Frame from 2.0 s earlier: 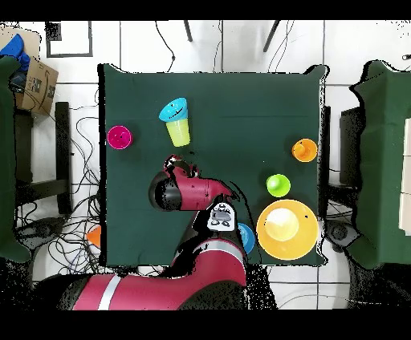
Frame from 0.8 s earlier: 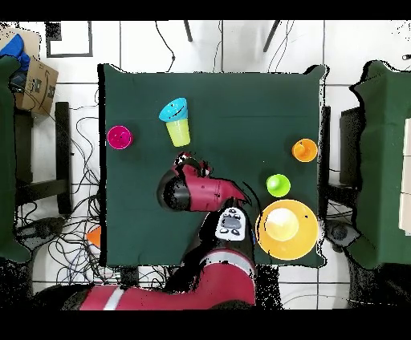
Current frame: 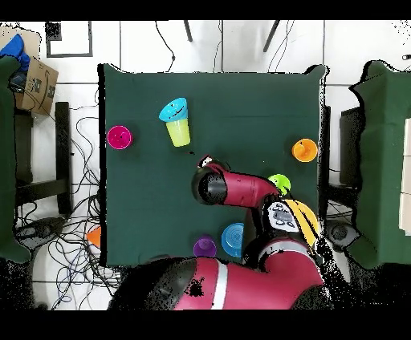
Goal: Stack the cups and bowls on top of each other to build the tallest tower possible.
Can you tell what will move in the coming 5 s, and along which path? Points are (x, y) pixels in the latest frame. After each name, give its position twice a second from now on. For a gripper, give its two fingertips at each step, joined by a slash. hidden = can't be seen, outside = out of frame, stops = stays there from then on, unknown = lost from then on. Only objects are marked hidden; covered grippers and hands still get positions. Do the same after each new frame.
gripper: (213, 159)/(222, 166) (210, 159)/(219, 166) (211, 158)/(220, 165) (219, 165)/(229, 172) (225, 173)/(235, 180) (230, 174)/(239, 181) (228, 174)/(238, 181) (227, 175)/(237, 182) (228, 179)/(237, 186) stops

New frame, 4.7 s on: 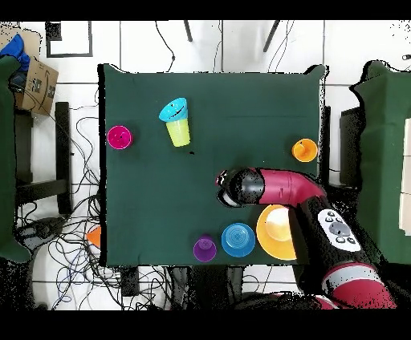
gripper: (227, 180)/(237, 187) (234, 182)/(244, 188) (247, 186)/(257, 192) (253, 189)/(263, 196) (254, 193)/(264, 199) (250, 197)/(260, 203) (246, 192)/(256, 198) (251, 188)/(262, 194) (251, 185)/(261, 191) (254, 180)/(265, 186) (256, 176)/(267, 182)

